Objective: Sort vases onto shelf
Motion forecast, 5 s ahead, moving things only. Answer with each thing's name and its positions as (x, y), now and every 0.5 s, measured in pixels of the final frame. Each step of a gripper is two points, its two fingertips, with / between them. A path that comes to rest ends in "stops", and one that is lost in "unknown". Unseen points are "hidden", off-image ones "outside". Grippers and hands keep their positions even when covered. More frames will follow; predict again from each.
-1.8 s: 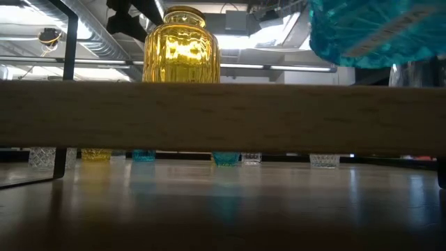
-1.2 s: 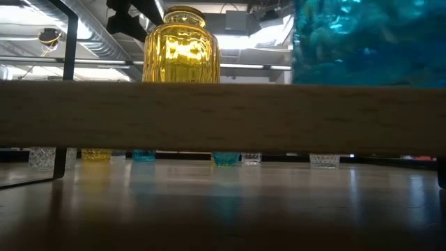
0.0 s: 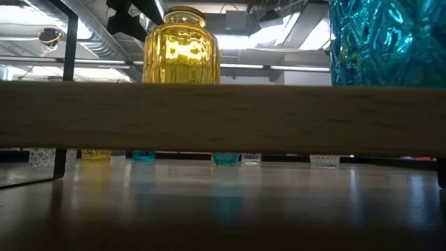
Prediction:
left gripper: (148, 42)/(163, 26) (148, 42)/(163, 26) (149, 38)/(162, 19) (150, 33)/(159, 8) (149, 30)/(157, 5) (149, 31)/(159, 7) (150, 32)/(161, 11) (154, 34)/(168, 14) (162, 37)/(179, 16) (164, 38)/(182, 17) (165, 39)/(182, 18)
right gripper: outside outside outside (199, 17)/(229, 21) (198, 33)/(225, 54) (229, 46)/(248, 71) (291, 71)/(301, 80) (314, 97)/(333, 99) (313, 117)/(340, 119) (314, 110)/(338, 111) (317, 96)/(336, 96)

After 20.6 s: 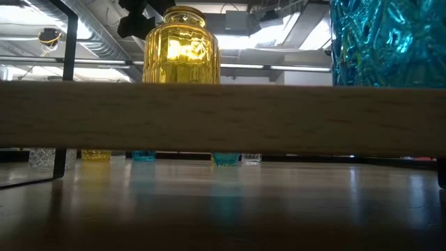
right gripper: outside outside outside outside outside outside outside outside (219, 105)/(237, 107) (221, 112)/(238, 114) (226, 117)/(242, 118)

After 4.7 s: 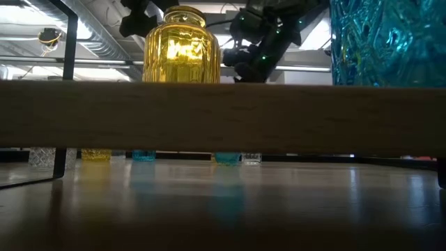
teal rounded glass vase: (227, 140) (231, 139) (245, 139) (264, 139) (268, 139) (268, 139) (266, 133) (265, 127) (264, 111) (273, 67) (293, 28)
right gripper: (222, 119)/(239, 120) (230, 115)/(245, 116) (236, 85)/(243, 86) (244, 89)/(271, 79) (249, 105)/(278, 99) (254, 124)/(279, 125) (249, 120)/(276, 122) (244, 116)/(273, 118) (237, 92)/(270, 95) (241, 37)/(280, 38) (256, 3)/(296, 0)

